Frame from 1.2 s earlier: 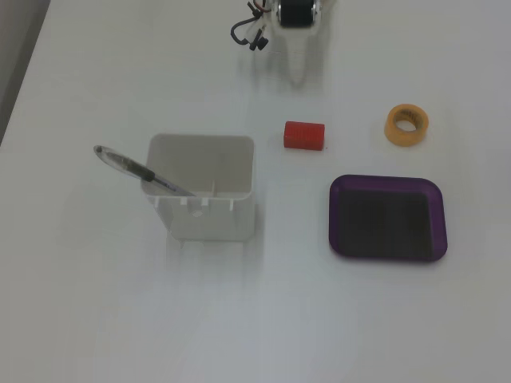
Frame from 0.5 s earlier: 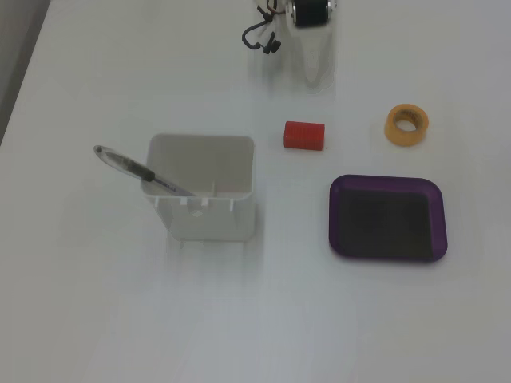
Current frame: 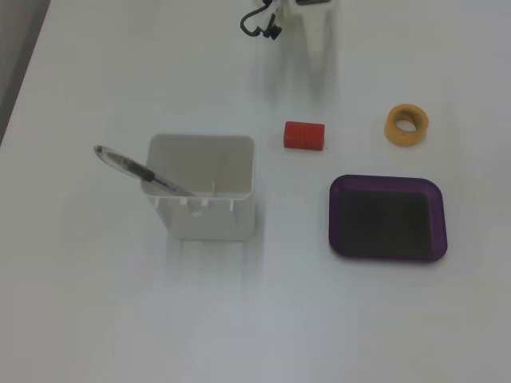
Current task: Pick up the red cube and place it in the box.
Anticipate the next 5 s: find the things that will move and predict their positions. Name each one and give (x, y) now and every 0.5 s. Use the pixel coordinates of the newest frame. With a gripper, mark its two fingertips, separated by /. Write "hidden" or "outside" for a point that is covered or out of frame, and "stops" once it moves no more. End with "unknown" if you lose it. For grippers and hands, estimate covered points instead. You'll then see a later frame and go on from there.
red block: (304, 136) (304, 136) (304, 136) (304, 136) (304, 134) (312, 117) (365, 116) (409, 168) (411, 215) (406, 229) (405, 231)
gripper: (315, 59)/(315, 59) (293, 58)/(297, 67) (296, 92)/(300, 121) (309, 111)/(315, 138) (305, 121)/(310, 145) (307, 120)/(309, 125) (392, 102)/(398, 104) (420, 178)/(426, 182) (419, 207)/(424, 211) (406, 189)/(421, 202) (402, 143)/(418, 157)

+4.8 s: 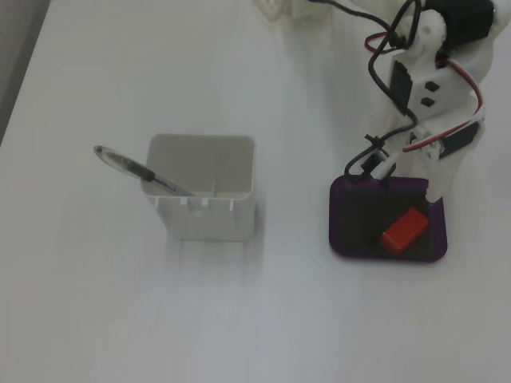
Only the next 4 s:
gripper: (412, 177)/(428, 190) (374, 100)/(387, 114) (325, 46)/(332, 59) (318, 47)/(318, 56) (313, 57)/(313, 65) (295, 71)/(292, 80) (293, 71)/(294, 80) (293, 69)/(293, 70) (293, 69)/(293, 70)

